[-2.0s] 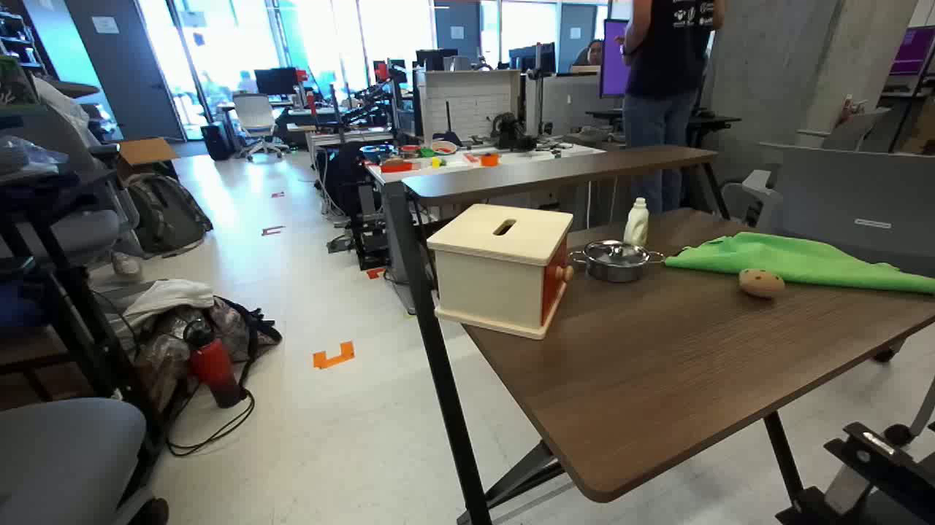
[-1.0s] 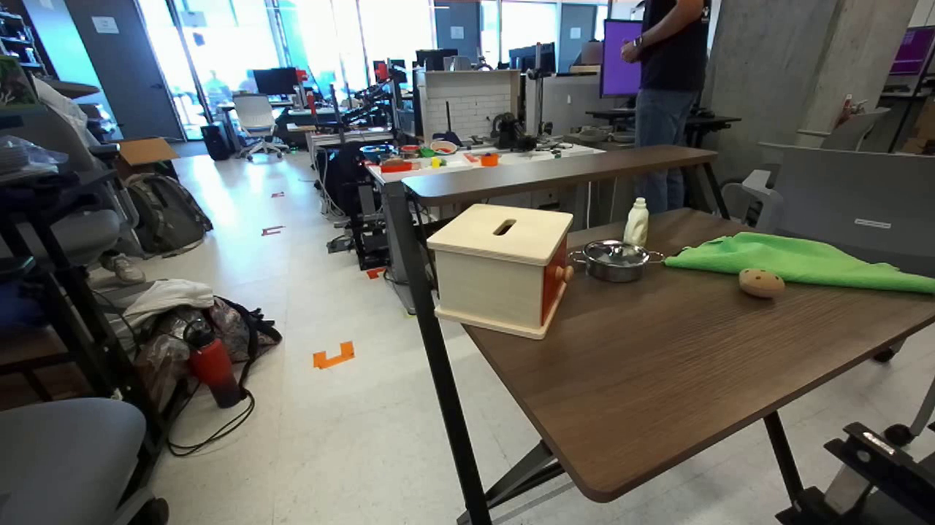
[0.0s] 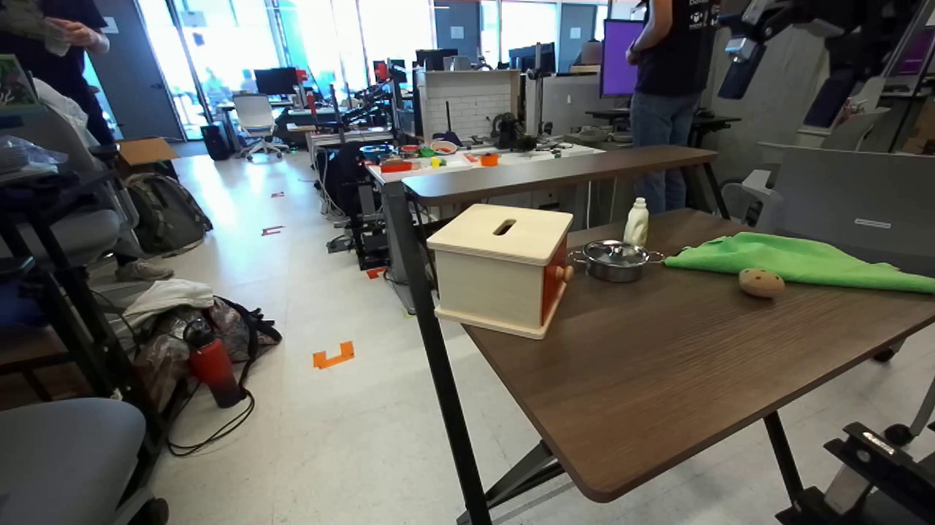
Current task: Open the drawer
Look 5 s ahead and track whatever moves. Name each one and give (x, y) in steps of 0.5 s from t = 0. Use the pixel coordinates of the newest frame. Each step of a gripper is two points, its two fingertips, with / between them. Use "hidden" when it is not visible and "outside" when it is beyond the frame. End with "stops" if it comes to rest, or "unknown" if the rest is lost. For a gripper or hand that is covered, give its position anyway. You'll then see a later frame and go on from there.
gripper: (816, 125)/(737, 100) (812, 123)/(734, 97) (819, 140)/(753, 124) (795, 179)/(771, 188) (735, 217)/(741, 251) (631, 218)/(637, 262) (589, 208)/(570, 246) (588, 223)/(562, 260) (573, 264)/(549, 303) (565, 268)/(543, 305) (561, 272)/(544, 304)

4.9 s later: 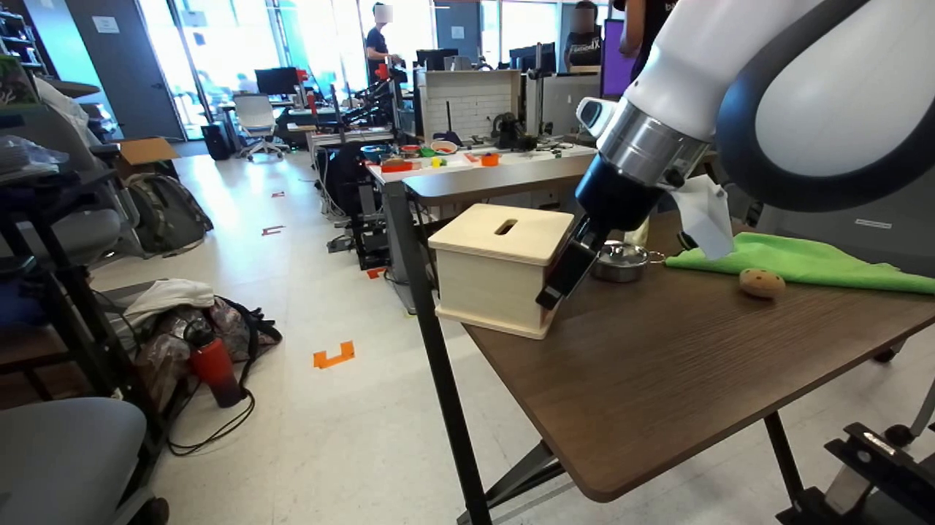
gripper: (561, 272)/(544, 304) (565, 271)/(547, 305) (580, 270)/(564, 302) (576, 263)/(560, 293) (562, 284)/(553, 304) (560, 292)/(558, 297) (563, 295)/(562, 299) (598, 315)/(597, 319) (636, 305)/(635, 321) (624, 254)/(620, 287) (608, 247)/(603, 282)

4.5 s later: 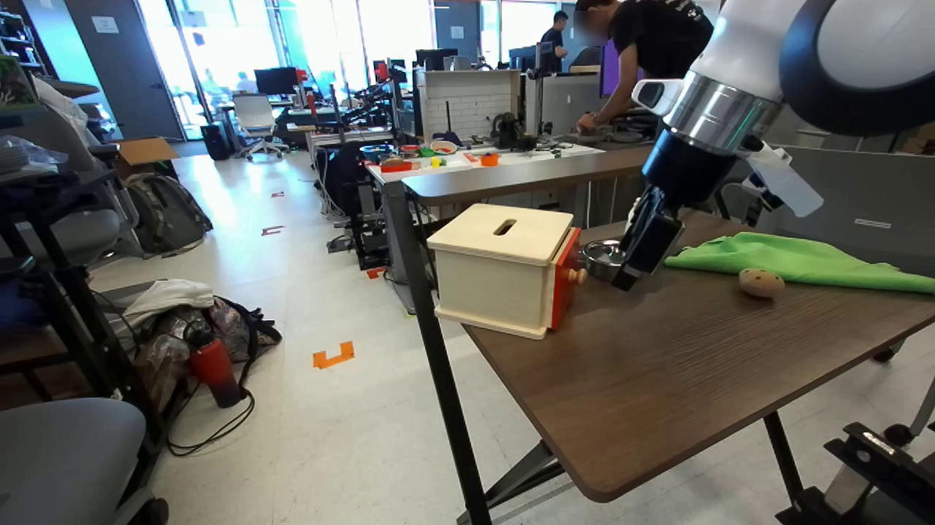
wooden drawer with red front: (519, 271) (519, 271) (519, 271) (519, 271) (518, 271) (519, 272) (538, 275) (556, 279) (579, 284) (599, 287) (600, 287)
gripper: (623, 253)/(619, 286) (607, 247)/(602, 282) (604, 250)/(594, 283) (591, 270)/(581, 290) (579, 277)/(570, 295) (576, 283)/(570, 293) (583, 285)/(578, 295) (609, 292)/(605, 302) (640, 302)/(636, 313) (659, 307)/(657, 318) (661, 300)/(658, 321)

